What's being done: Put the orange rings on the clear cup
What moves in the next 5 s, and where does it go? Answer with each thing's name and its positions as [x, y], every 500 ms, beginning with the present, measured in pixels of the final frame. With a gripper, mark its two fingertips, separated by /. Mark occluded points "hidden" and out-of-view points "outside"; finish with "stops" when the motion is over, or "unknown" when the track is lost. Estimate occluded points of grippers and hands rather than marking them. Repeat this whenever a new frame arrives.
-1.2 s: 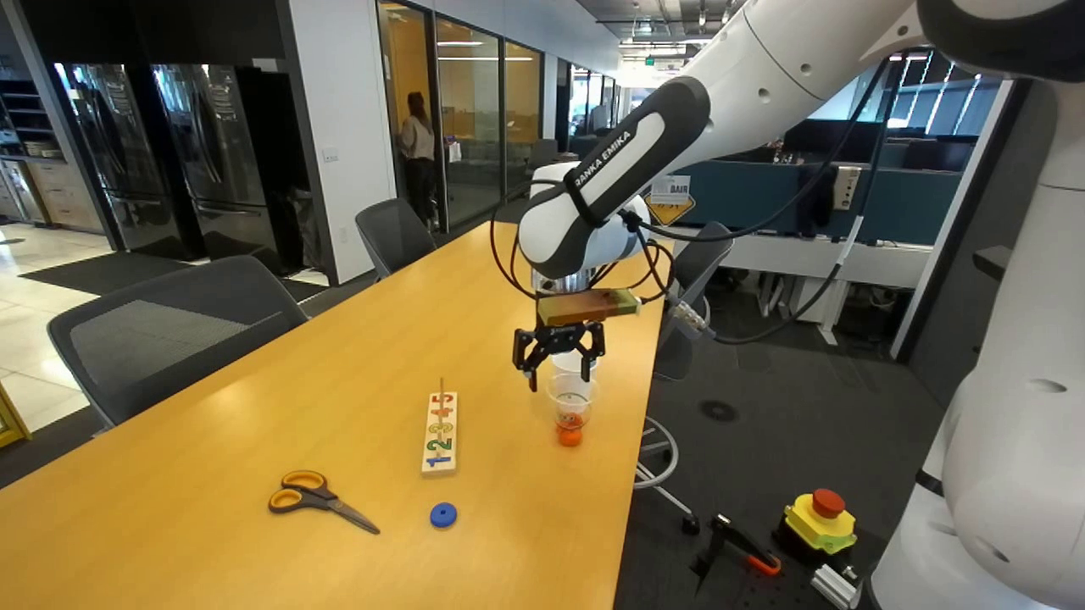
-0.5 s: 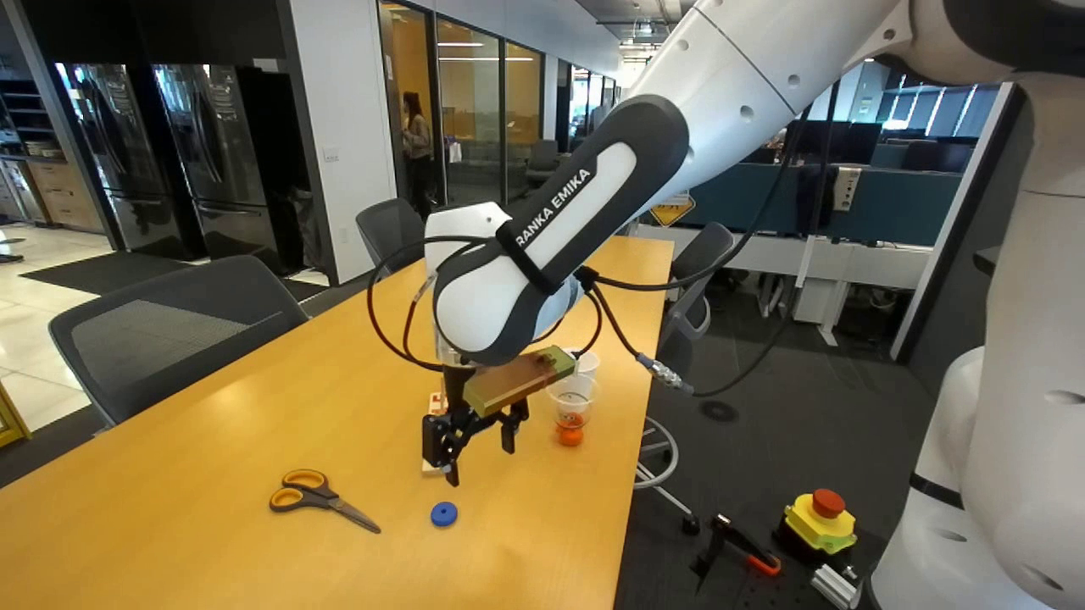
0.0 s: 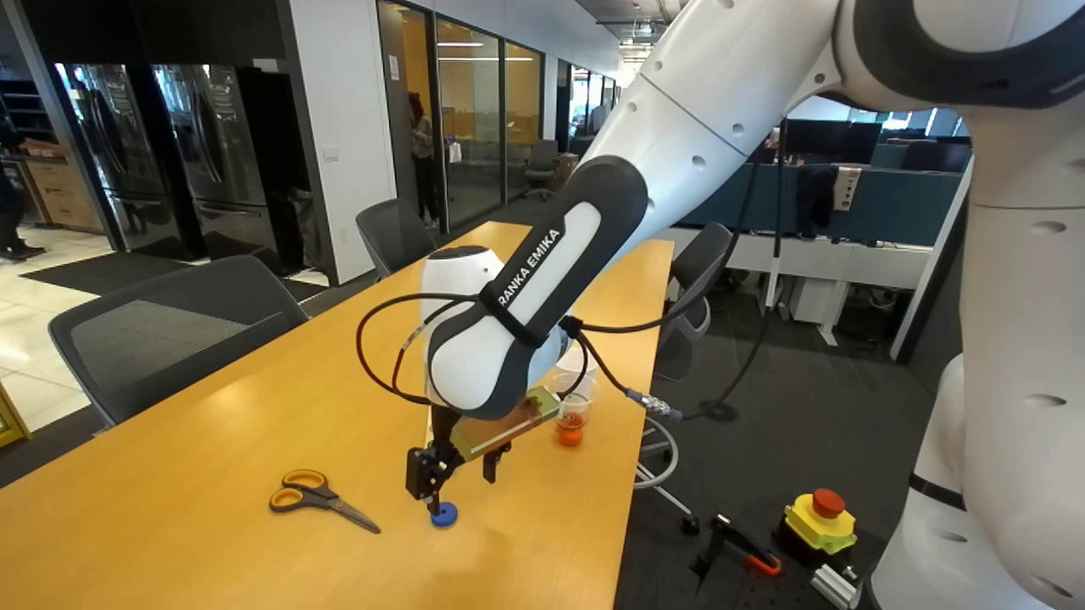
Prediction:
blue ring: [444, 515] [444, 515] [444, 515] [444, 515] [450, 513] [467, 476] [494, 400] [523, 355] [553, 332] [567, 343] hidden
gripper: [488, 481]/[436, 511] [475, 499]/[424, 530] [476, 497]/[427, 528] [470, 495]/[423, 526] [454, 503]/[432, 518] [467, 482]/[445, 496] [494, 397]/[473, 403] [536, 339]/[517, 340] [563, 332]/[544, 333] [579, 342]/[559, 343] [586, 349]/[558, 350]

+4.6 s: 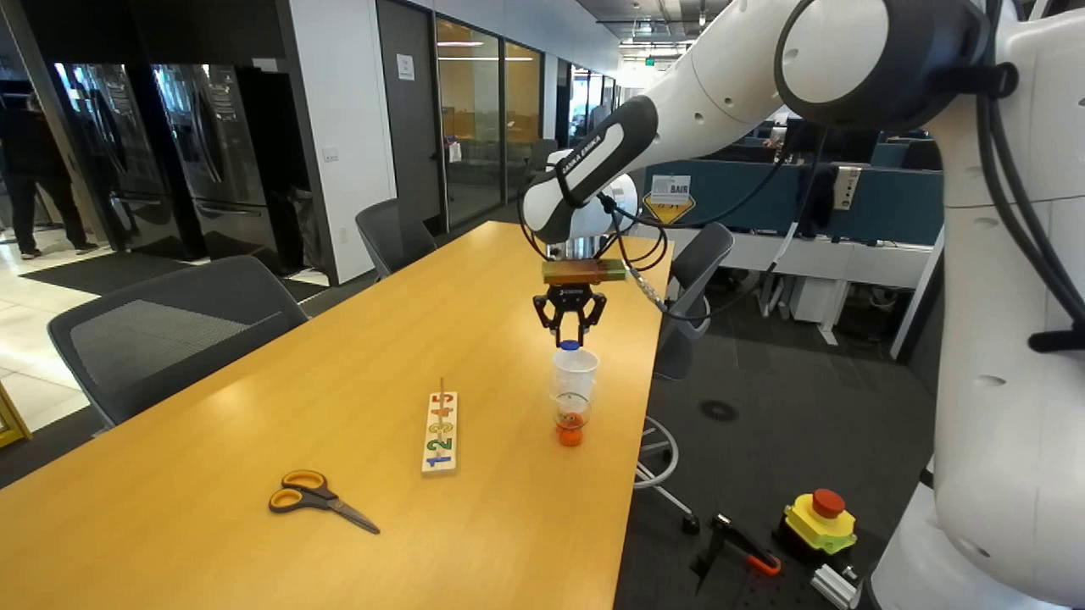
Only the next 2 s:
gripper: [580, 345]/[561, 346] [589, 348]/[556, 349] [604, 336]/[558, 338] [655, 328]/[602, 332] [698, 338]/[645, 343]

